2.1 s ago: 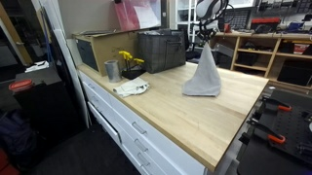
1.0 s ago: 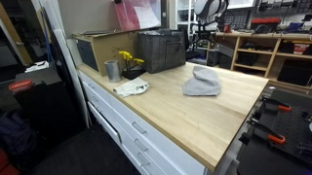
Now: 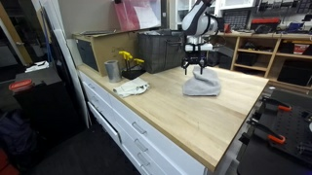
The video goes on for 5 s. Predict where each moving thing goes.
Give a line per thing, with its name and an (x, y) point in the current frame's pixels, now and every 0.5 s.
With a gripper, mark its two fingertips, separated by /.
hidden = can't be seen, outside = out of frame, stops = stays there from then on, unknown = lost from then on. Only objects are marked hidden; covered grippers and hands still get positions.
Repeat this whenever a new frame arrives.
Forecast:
grey towel: (202, 83) (202, 83) (201, 83) (200, 83) (198, 82) (190, 84) (181, 86) stops
gripper: (201, 74)/(187, 74) (197, 80)/(184, 81) (193, 82)/(182, 83) (190, 83)/(185, 83) (186, 76)/(185, 76) (173, 66)/(173, 66) (167, 64)/(161, 64) (186, 58)/(173, 58) (205, 66)/(192, 65) (214, 77)/(200, 75) (215, 85)/(201, 83)

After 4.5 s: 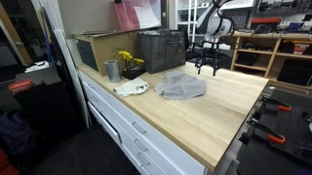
grey towel: (181, 86) (181, 86) (181, 86) (182, 86) (197, 85) (206, 86) stops
gripper: (213, 76)/(199, 75) (215, 85)/(201, 83) (210, 86)/(201, 84) (204, 88)/(203, 87) (214, 79)/(214, 79) (236, 62)/(231, 63) (234, 51)/(222, 55) (220, 62)/(207, 66) (215, 80)/(204, 86) (216, 91)/(205, 97) (213, 96)/(206, 98)

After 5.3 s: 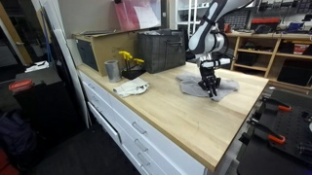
grey towel: (207, 87) (209, 90) (211, 92) stops
gripper: (215, 96)/(211, 97) (219, 97)/(219, 97) (223, 90)/(219, 91) (216, 77)/(208, 81) (197, 69)/(186, 73) (191, 73)/(179, 77) (191, 78)/(180, 83) (195, 78)/(189, 82) (197, 79)/(196, 79) (193, 71)/(190, 72) (192, 64)/(182, 64)

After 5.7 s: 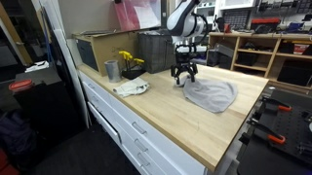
grey towel: (210, 94) (210, 94) (210, 94) (210, 94) (209, 94) (209, 94) (208, 93) (197, 91) (186, 90) (183, 92) (183, 94)
gripper: (192, 83)/(179, 85) (191, 89)/(178, 93) (183, 85)/(170, 88) (179, 84)/(167, 88) (181, 83)/(173, 87) (177, 84)/(175, 85) (178, 79)/(178, 79) (171, 63)/(170, 63) (159, 57)/(158, 57) (165, 52)/(157, 51) (189, 56)/(176, 54)

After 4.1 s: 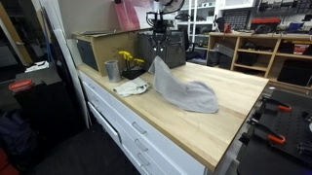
grey towel: (184, 90) (183, 92) (183, 94) (182, 95) (182, 95) (182, 95) (190, 93) (200, 87) (200, 84) stops
gripper: (159, 56)/(156, 56) (170, 52)/(160, 50) (194, 59)/(182, 57) (209, 75)/(196, 75) (213, 84)/(200, 84) (209, 88)/(203, 88) (211, 84)/(210, 84) (217, 67)/(216, 67) (215, 53)/(214, 54) (212, 45)/(206, 52) (203, 56)/(193, 62)

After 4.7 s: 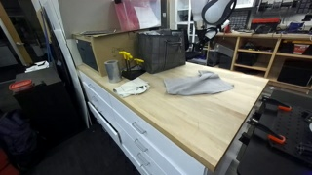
grey towel: (198, 84) (198, 84) (198, 84) (198, 84) (198, 84) (198, 84) (198, 86) (198, 90) stops
gripper: (210, 47)/(202, 55) (201, 62)/(191, 67) (200, 78)/(190, 84) (196, 88)/(186, 94) (193, 92)/(186, 96) (191, 94)/(191, 95) (194, 88)/(194, 89) (200, 80)/(198, 81) (208, 70)/(199, 71) (224, 74)/(211, 75) (231, 86)/(217, 88)

